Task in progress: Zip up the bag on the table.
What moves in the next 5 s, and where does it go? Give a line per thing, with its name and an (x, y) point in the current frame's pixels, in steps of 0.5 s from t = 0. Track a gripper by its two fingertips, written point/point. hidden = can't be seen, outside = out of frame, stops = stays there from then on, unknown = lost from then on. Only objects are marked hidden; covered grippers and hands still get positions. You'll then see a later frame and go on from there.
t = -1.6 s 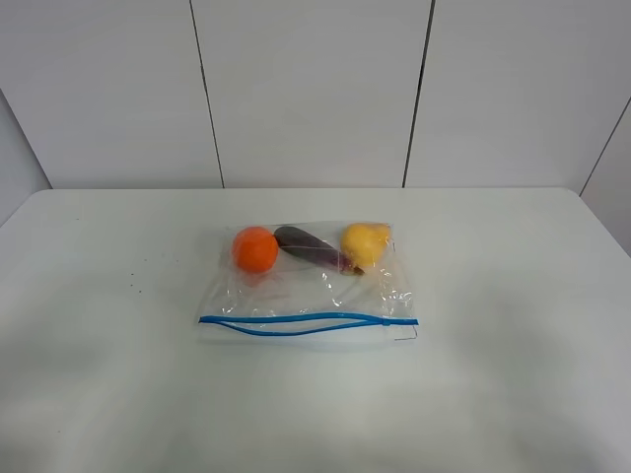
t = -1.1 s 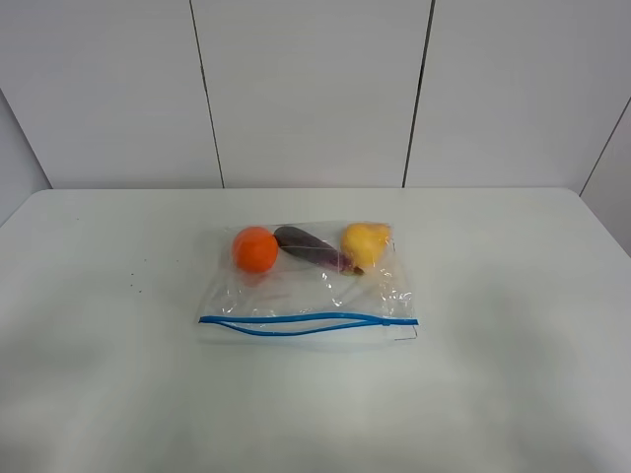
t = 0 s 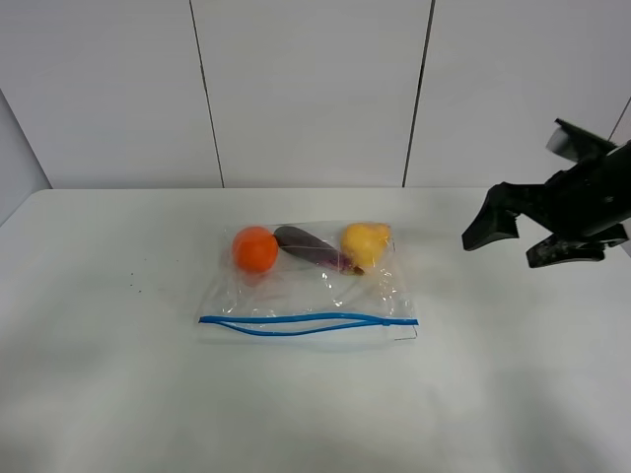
clear bag with blue zipper: (309, 279) (309, 279) (309, 279) (309, 279) (309, 279) (309, 277) (306, 273) (303, 254) (299, 242) (296, 240) (295, 239)
orange: (254, 249) (254, 249) (254, 249) (254, 249) (254, 249) (254, 248) (255, 246) (260, 235) (264, 227) stops
right gripper: (464, 247)/(529, 264) (428, 260)/(479, 280) (391, 274)/(428, 295) (379, 286)/(401, 306) (382, 298)/(392, 313) (388, 305)/(393, 312) (383, 295)/(387, 305) (380, 269)/(383, 279) (371, 252)/(373, 262) (360, 251)/(362, 261) (358, 249)/(360, 259)

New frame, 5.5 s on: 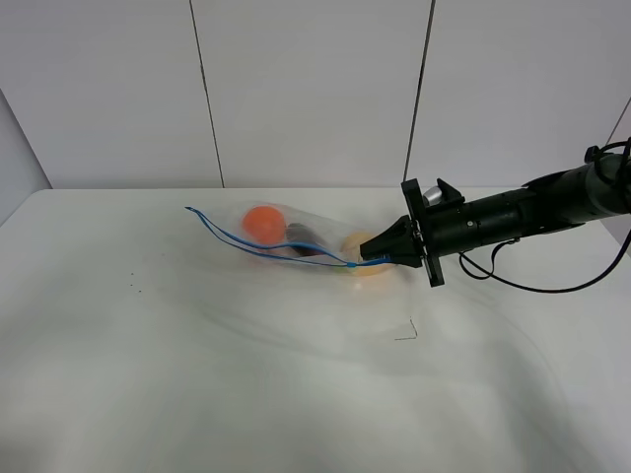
left gripper: outside outside outside (230, 226)/(217, 171) (279, 241)/(266, 190) (342, 260)/(328, 214) (349, 265)/(335, 226) (350, 262)/(339, 232) (348, 255)/(342, 240) (347, 247)/(344, 242) (344, 244)/(342, 241)
right gripper: (360, 248)/(362, 258) (360, 246)/(362, 256) (359, 242)/(361, 252) (358, 238)/(360, 248) (358, 236)/(360, 245) (358, 233)/(360, 243) (357, 229)/(358, 239) stops

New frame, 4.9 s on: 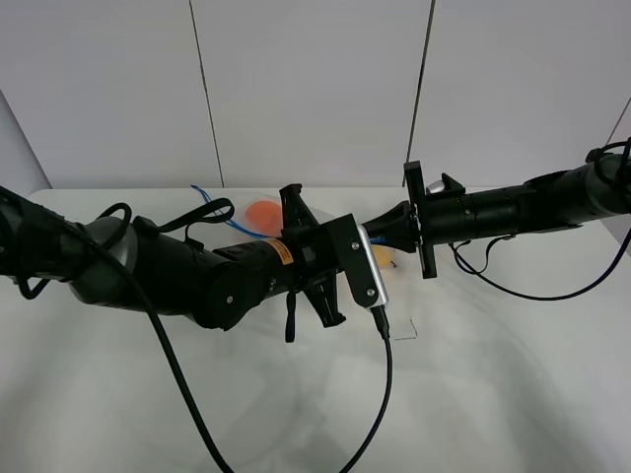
yellow pear: (369, 251) (367, 249) (362, 250) (360, 250) stops
left gripper: (346, 245)/(344, 242) (332, 234)/(331, 231) (288, 216)/(287, 213) (255, 203)/(254, 201) (221, 196)/(219, 193) (199, 194)/(197, 191) (191, 192)/(189, 189) (179, 208)/(165, 206) (166, 227)/(137, 225) (152, 247)/(109, 246) (115, 282)/(71, 277)

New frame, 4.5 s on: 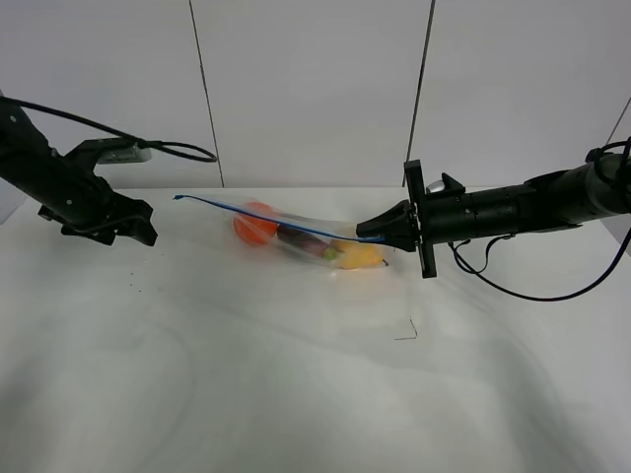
clear bag with blue zipper: (298, 234) (298, 234) (298, 234) (298, 234) (298, 234) (298, 234) (298, 234) (298, 234) (298, 235) (298, 235) (291, 245)
left gripper: (154, 245)/(110, 244) (116, 280)/(73, 276) (78, 315)/(35, 308) (48, 343)/(5, 333) outside outside outside outside outside outside outside
right gripper: (356, 228)/(358, 237) (356, 228)/(358, 237) (356, 228)/(358, 237) (356, 228)/(358, 237) (356, 228)/(358, 237) (356, 228)/(358, 237) (356, 228)/(358, 238) (357, 228)/(358, 238) (357, 229)/(358, 238) (357, 229)/(358, 238) (354, 228)/(368, 261)

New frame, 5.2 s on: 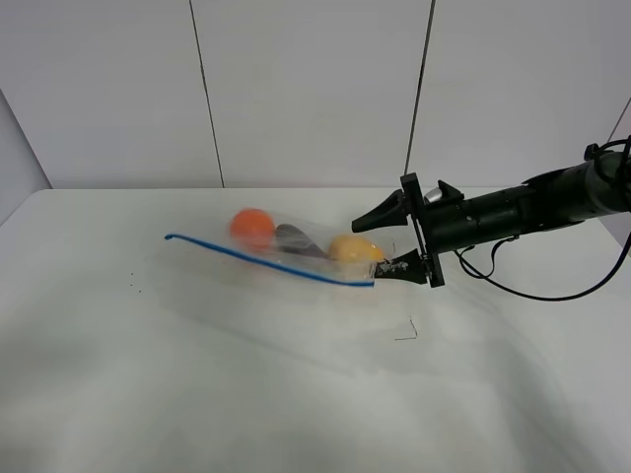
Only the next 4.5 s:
clear bag with blue zipper: (288, 250) (286, 266) (285, 281) (284, 294) stops
orange: (252, 230) (250, 235) (247, 239) stops
purple eggplant: (303, 246) (302, 253) (301, 259) (301, 264) stops
right gripper: (352, 228)/(373, 272) (395, 226)/(434, 255) (439, 224)/(495, 238) (486, 239)/(552, 241) (549, 318)/(591, 321) (613, 397)/(629, 401) outside outside outside outside

